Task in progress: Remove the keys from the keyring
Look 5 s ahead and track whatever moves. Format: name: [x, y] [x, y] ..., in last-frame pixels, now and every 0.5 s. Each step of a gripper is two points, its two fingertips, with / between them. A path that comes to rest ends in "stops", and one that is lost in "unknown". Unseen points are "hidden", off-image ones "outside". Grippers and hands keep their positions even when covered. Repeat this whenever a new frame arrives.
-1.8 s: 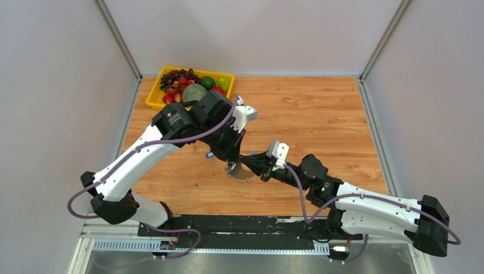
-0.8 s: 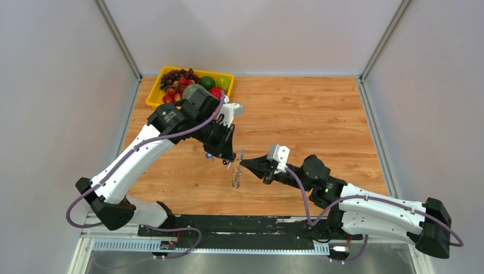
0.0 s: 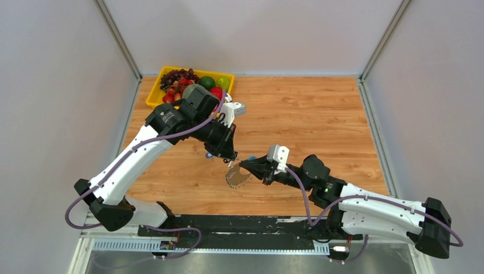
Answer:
large metal keyring with blue handle: [240, 173] [233, 170] [241, 164] [235, 180] [233, 179] [230, 183] [230, 185] [233, 180] [234, 176] [236, 172] [238, 173]
robot's right gripper: [239, 164]/[239, 164] [234, 160]/[234, 160] [235, 170]/[239, 157] [243, 158]/[246, 150] [234, 165]/[236, 156] [231, 166]/[232, 156] [229, 168]/[229, 161] [229, 166]/[229, 166] [231, 161]/[231, 161] [235, 157]/[235, 157] [239, 153]/[239, 153]

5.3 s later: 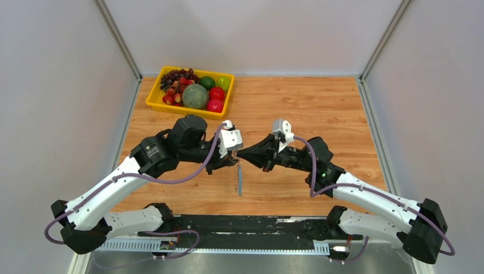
large metal keyring with blue handle: [238, 176] [251, 169] [242, 171] [239, 171] [244, 175] [236, 180] [233, 180] [233, 178] [233, 176] [235, 175] [234, 171]
robot's right gripper: [237, 152]/[237, 152] [239, 152]/[239, 152] [250, 148]/[251, 146] [250, 154]/[253, 147] [242, 159]/[244, 151] [237, 168]/[237, 161] [236, 167]/[236, 167] [242, 158]/[242, 158] [245, 151]/[245, 151] [247, 160]/[249, 152] [242, 167]/[244, 156]

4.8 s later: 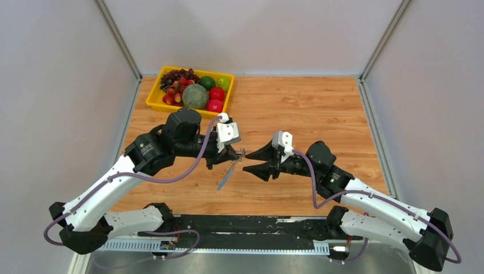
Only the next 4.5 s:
large metal keyring with blue handle: [230, 170] [244, 173] [242, 172] [228, 168] [244, 176] [251, 158] [257, 139] [259, 129] [255, 129] [252, 129]
robot's left gripper: [238, 157]/[238, 157] [237, 159]/[237, 159] [237, 159]/[237, 159] [235, 157]/[235, 157] [236, 158]/[236, 158] [226, 142]/[226, 142] [220, 133]/[232, 132] [206, 120]/[224, 118] [185, 126]/[205, 120] [163, 121]/[185, 114]
robot's right gripper: [243, 167]/[245, 156] [239, 166]/[241, 156] [238, 162]/[238, 160] [238, 160]/[238, 160] [247, 154]/[247, 154] [257, 140]/[257, 140] [265, 129]/[265, 129] [262, 107]/[262, 107] [261, 114]/[276, 112] [294, 106]/[317, 101]

